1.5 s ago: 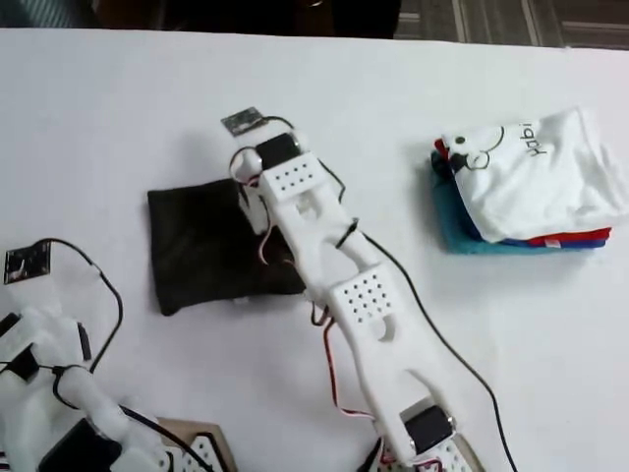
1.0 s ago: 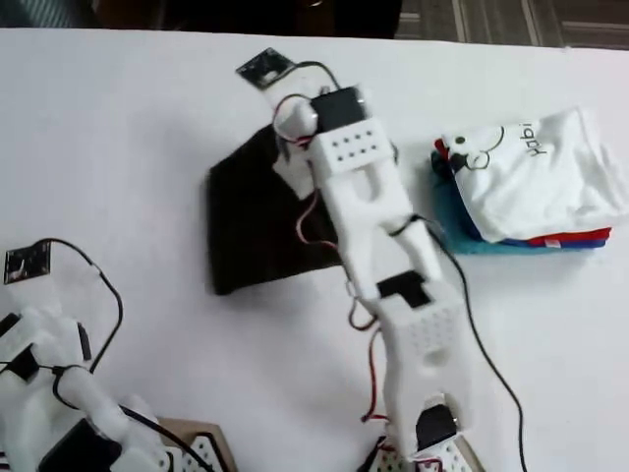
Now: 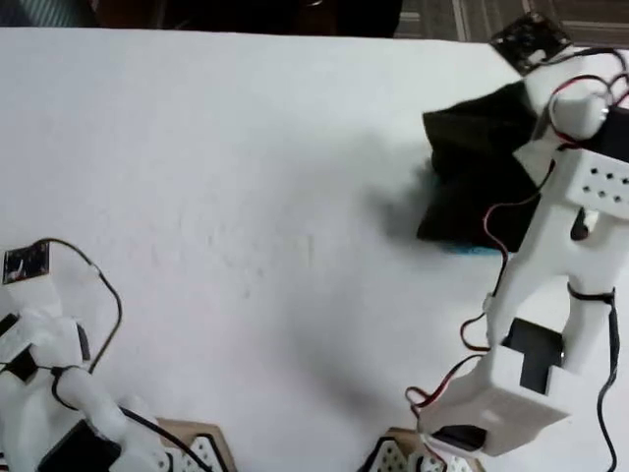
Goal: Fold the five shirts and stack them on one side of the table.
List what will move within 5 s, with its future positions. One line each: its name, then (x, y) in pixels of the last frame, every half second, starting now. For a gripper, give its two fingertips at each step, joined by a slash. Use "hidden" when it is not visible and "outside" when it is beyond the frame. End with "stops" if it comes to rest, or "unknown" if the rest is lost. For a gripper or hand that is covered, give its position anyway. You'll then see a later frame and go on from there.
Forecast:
dark green folded shirt: (517, 171) (523, 172) (529, 172) (532, 175) (534, 178) stops
right gripper: (544, 172)/(552, 167) (562, 170)/(570, 165) (580, 168)/(588, 163) (591, 166)/(598, 162) (596, 168)/(604, 164) (597, 175)/(605, 172) (597, 179)/(605, 177) (592, 172)/(600, 170) (587, 164)/(595, 164) (584, 157)/(592, 158) (581, 151)/(590, 152)

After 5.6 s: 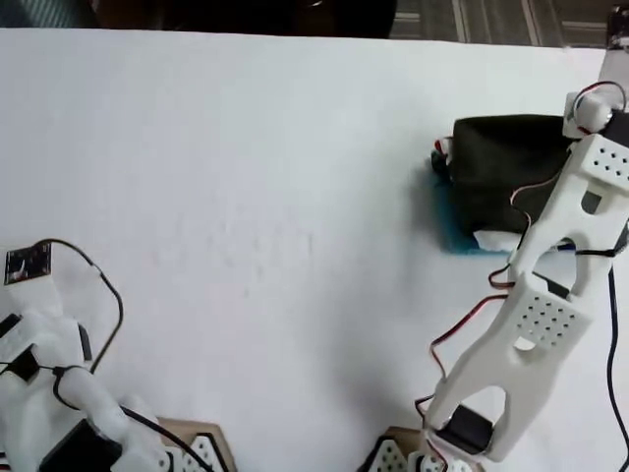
left gripper: (65, 339)/(75, 335) (65, 339)/(75, 335) (65, 339)/(75, 335) (65, 339)/(75, 335) (65, 339)/(75, 335) (65, 339)/(75, 335) (65, 339)/(75, 335) (65, 339)/(75, 335) (65, 339)/(75, 335) (101, 318)/(112, 319) (134, 322)/(146, 325)
right gripper: (578, 144)/(587, 145) (562, 154)/(571, 155) (558, 162)/(570, 163) (556, 165)/(574, 167) (557, 167)/(576, 169) (558, 168)/(578, 170) (556, 172)/(577, 174) (548, 186)/(565, 186) (539, 201)/(553, 199) (481, 257)/(492, 254) (421, 315)/(431, 311)

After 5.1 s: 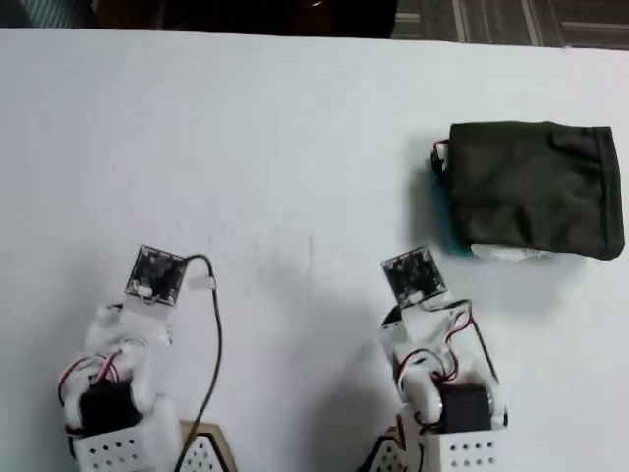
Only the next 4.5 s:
left gripper: (141, 324)/(152, 327) (165, 336)/(177, 337) (168, 336)/(180, 337) stops
right gripper: (411, 326)/(421, 323) (407, 338)/(417, 334) stops

